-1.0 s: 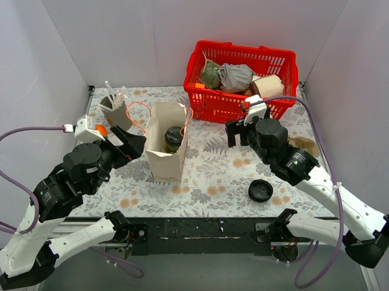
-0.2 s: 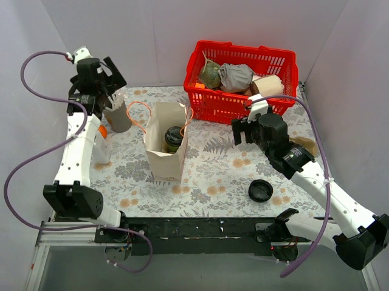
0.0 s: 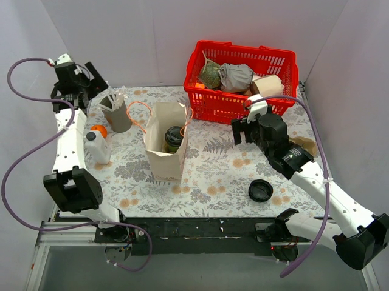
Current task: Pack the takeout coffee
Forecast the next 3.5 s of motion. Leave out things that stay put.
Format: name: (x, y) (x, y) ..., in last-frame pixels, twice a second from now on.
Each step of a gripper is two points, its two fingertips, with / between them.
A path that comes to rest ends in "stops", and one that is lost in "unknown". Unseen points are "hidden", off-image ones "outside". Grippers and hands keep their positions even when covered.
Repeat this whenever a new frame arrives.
white wrapped straw: (109, 100) (109, 100) (109, 100) (109, 100) (93, 69) hidden (148, 137) hidden
robot's left gripper: (85, 95)/(104, 82) (100, 95)/(112, 89) (111, 102)/(114, 100) (104, 92)/(104, 92) (89, 61)/(90, 61) (130, 104)/(130, 104) (133, 125)/(139, 122) (108, 98)/(124, 88)
robot's right gripper: (234, 128)/(255, 119) (233, 130)/(253, 121) (234, 130)/(254, 121) (234, 131)/(254, 122) (237, 132)/(257, 123) (239, 131)/(259, 122) (237, 134)/(256, 124) (250, 127)/(272, 124)

